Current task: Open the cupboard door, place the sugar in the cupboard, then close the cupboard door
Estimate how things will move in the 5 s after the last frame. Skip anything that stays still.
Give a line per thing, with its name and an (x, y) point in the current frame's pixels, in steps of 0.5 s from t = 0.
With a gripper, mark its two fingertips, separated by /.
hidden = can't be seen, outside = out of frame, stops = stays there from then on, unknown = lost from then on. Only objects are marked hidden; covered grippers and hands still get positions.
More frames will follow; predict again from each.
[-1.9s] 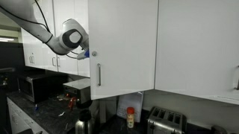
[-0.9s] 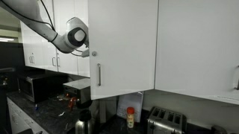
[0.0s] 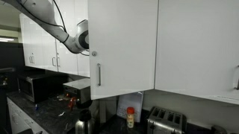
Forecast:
gripper: (119, 61)/(114, 61) (119, 62)/(114, 62) (119, 62)/(115, 62) (122, 61)/(117, 61) (124, 63)/(118, 62) (123, 63)/(117, 63) (123, 64)/(117, 63) (124, 64)/(119, 63) (125, 63)/(119, 63) (127, 61)/(118, 61) (127, 61)/(118, 61)

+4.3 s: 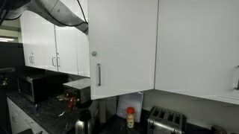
gripper: (126, 62)/(118, 61) (127, 61)/(118, 60) (127, 62)/(118, 62) (124, 63)/(115, 63) (121, 64)/(112, 64) (118, 64)/(109, 65) (114, 64)/(105, 65) (108, 63)/(99, 65) (101, 65)/(92, 67) (93, 69)/(84, 71) (85, 71)/(77, 72)

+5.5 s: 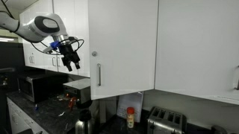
gripper: (79, 69)/(71, 71) (75, 67)/(68, 70) (75, 67)/(68, 70) (77, 64)/(70, 68) (77, 57)/(71, 62) (78, 50)/(74, 56) (78, 44)/(77, 52) (78, 42)/(78, 50) (78, 40)/(80, 49) (86, 33)/(87, 43) (95, 34)/(94, 43)

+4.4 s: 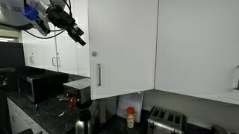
white cupboard door: (122, 47) (122, 46) (122, 46) (122, 45) (124, 44) (126, 43) (128, 43) (131, 42) stops
gripper: (83, 34)/(85, 44) (94, 33)/(93, 42) (97, 38)/(95, 46) (95, 42)/(92, 49) (97, 47)/(92, 53) (103, 52)/(96, 57) (108, 53)/(100, 58) (111, 55)/(103, 59) (108, 61)/(100, 64) (101, 68)/(92, 70) (91, 73)/(82, 74)

